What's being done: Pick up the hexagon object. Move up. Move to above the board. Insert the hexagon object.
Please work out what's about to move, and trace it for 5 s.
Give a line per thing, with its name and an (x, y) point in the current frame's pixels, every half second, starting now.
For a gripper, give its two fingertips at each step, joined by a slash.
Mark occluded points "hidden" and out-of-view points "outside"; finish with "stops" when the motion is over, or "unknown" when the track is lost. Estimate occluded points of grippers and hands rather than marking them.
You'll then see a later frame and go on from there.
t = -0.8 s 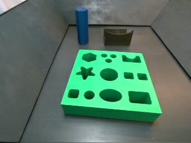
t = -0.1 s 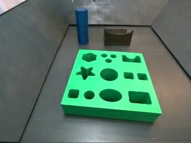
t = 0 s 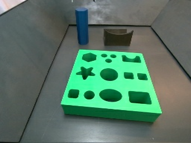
blue hexagonal prism: (82, 26) (82, 26) (83, 27) (82, 27) (82, 27) (82, 26) (82, 26) (82, 27) (82, 20) (82, 9) (81, 1)
gripper: (94, 2)/(75, 3) (96, 7)/(80, 10) (93, 8)/(76, 11) (88, 3)/(71, 6) (91, 7)/(74, 11) (92, 14)/(77, 20) (88, 15)/(81, 18) (88, 16)/(81, 18) (89, 8)/(82, 10) outside outside

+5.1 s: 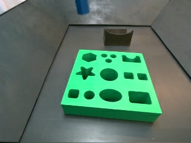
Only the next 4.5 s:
blue hexagonal prism: (81, 0) (82, 0) (87, 0) (94, 0) (92, 4) (91, 15) (90, 29) (89, 34) (93, 38) (93, 47)
green board with shaped holes: (111, 86) (111, 86) (111, 86) (111, 86) (111, 86) (111, 86) (111, 86) (111, 86) (114, 87) (115, 87)
gripper: outside outside outside outside outside outside (98, 19)/(84, 17) (95, 25)/(82, 23) (101, 28)/(88, 27) (100, 41)/(88, 40)

